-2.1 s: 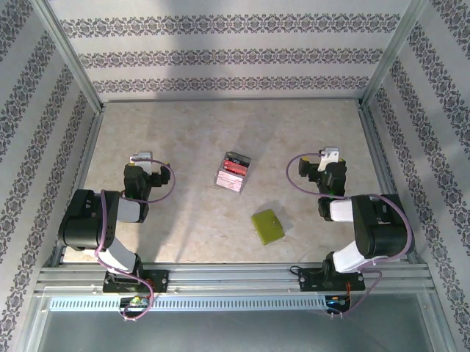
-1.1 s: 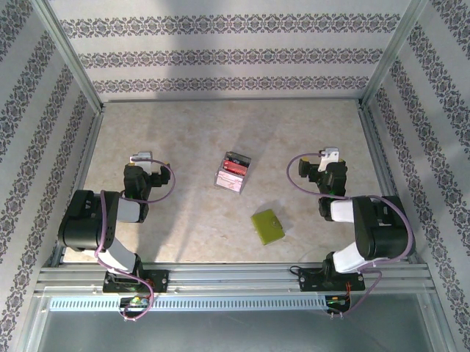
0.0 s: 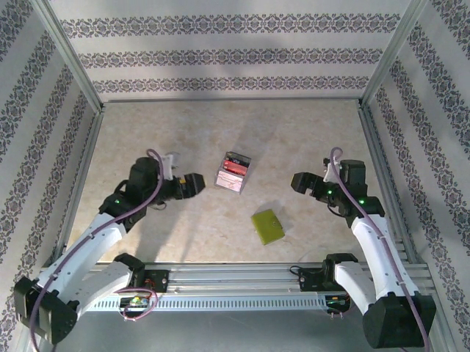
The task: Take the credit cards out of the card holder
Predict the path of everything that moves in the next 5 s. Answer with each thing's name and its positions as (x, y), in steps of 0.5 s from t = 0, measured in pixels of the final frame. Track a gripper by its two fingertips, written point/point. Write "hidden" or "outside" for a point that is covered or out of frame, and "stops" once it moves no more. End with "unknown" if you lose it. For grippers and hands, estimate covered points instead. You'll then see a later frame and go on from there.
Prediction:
green card holder: (267, 227) (267, 227) (267, 227) (265, 227) (259, 227) (252, 216) (245, 198) (237, 180) (244, 180) stops
robot's left gripper: (190, 183)/(205, 180) (238, 230)/(252, 230) (249, 233)/(263, 230) (248, 228)/(261, 225) (245, 226)/(255, 223) (244, 230)/(253, 228) (250, 226)/(251, 226) (229, 184)/(229, 184) (234, 184)/(234, 184) stops
robot's right gripper: (294, 180)/(313, 186) (284, 203)/(298, 209) (276, 215)/(287, 219) (270, 221)/(281, 224) (260, 223)/(269, 226) (270, 216)/(280, 220) (270, 218)/(280, 222) (260, 198)/(267, 198) (253, 184)/(257, 182) (251, 187)/(255, 185) (251, 186)/(252, 186)

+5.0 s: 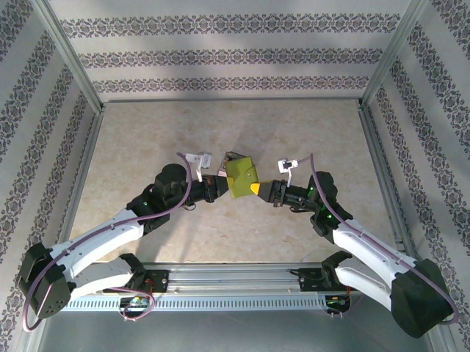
green card holder: (242, 177) (250, 168) (245, 158) (232, 164) (229, 167) (224, 180) (224, 185) stops
robot's left gripper: (232, 181)/(232, 181) (208, 166)/(219, 169) (220, 163)/(224, 170) (225, 163)/(227, 168) (225, 168)/(226, 168) (217, 181)/(219, 182) (221, 186)/(223, 186) stops
robot's right gripper: (251, 186)/(252, 186) (260, 178)/(260, 178) (257, 170)/(257, 170) (245, 175)/(245, 175) (246, 175)/(247, 173) (254, 175)/(259, 175) (232, 186)/(240, 186) (226, 184)/(234, 184) (231, 186)/(234, 186) (234, 186)/(234, 186) (247, 187)/(247, 187)

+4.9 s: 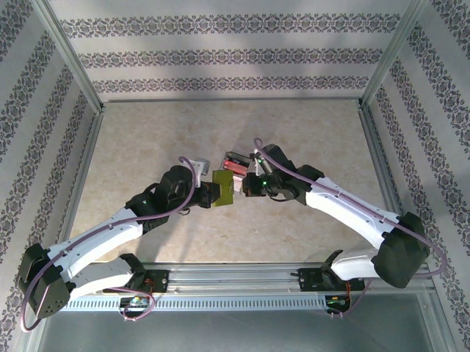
green card holder: (222, 188) (222, 188) (222, 188) (221, 189) (223, 187) (225, 184) (228, 180) (229, 178) (229, 181) (229, 191) (227, 206)
robot's left gripper: (220, 188)/(222, 188) (220, 188)/(222, 188) (220, 188)/(222, 188) (219, 188)/(221, 188) (219, 188)/(222, 188) (223, 186)/(225, 187) (221, 177)/(223, 177) (224, 179)/(226, 179) (225, 179)/(226, 180) (224, 192)/(225, 192) (223, 209)/(226, 209)
robot's right gripper: (244, 186)/(244, 186) (239, 184)/(246, 185) (227, 187)/(236, 187) (228, 185)/(234, 185) (232, 186)/(232, 186) (246, 185)/(250, 186) (250, 182)/(260, 178) (240, 180)/(247, 177) (247, 178)/(248, 178) (246, 190)/(246, 190) (244, 209)/(244, 209)

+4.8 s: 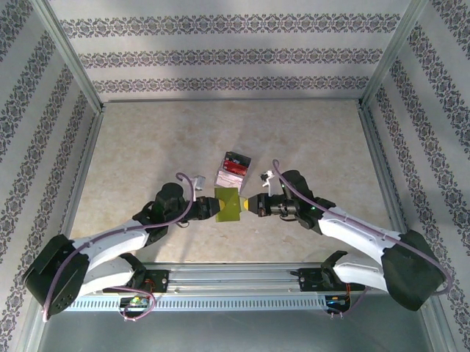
robot's left gripper: (223, 204)/(224, 204) (220, 211)/(226, 210) (212, 208)/(223, 206) (200, 205)/(216, 205) (202, 209)/(219, 208) (212, 210)/(228, 210) (214, 211)/(234, 212) (212, 211)/(231, 213) (206, 209)/(227, 211) stops
robot's right gripper: (245, 204)/(245, 204) (243, 210)/(243, 210) stops

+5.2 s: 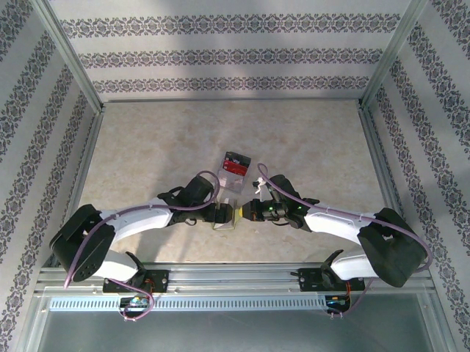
robot's left gripper: (208, 212)/(230, 214) (214, 208)/(236, 212) (211, 209)/(235, 214) (207, 208)/(230, 213) (212, 209)/(235, 213) (210, 209)/(233, 214) (204, 206)/(228, 211) (195, 203)/(219, 207) (194, 199)/(216, 203) (213, 207)/(232, 212) (217, 206)/(239, 212)

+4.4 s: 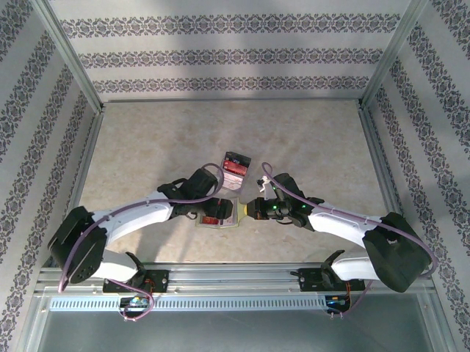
green card holder: (218, 213) (218, 213) (218, 213) (218, 213) (218, 213) (218, 213) (218, 213) (219, 213) (229, 213) (242, 210) (242, 210)
robot's left gripper: (211, 206)/(230, 210) (216, 206)/(238, 212) (215, 205)/(237, 212) (214, 200)/(237, 207) (212, 204)/(235, 211) (208, 204)/(232, 211) (200, 200)/(225, 208) (185, 204)/(210, 209) (195, 203)/(216, 206) (214, 204)/(225, 205) (214, 204)/(223, 203)
robot's right gripper: (245, 210)/(245, 210) (245, 210)/(245, 210) (245, 210)/(245, 210) (245, 210)/(245, 210) (245, 209)/(245, 209) (245, 209)/(245, 209) (245, 209)/(245, 209) (246, 211)/(246, 211) (258, 210)/(258, 210) (271, 209)/(271, 209) (272, 198)/(277, 199)

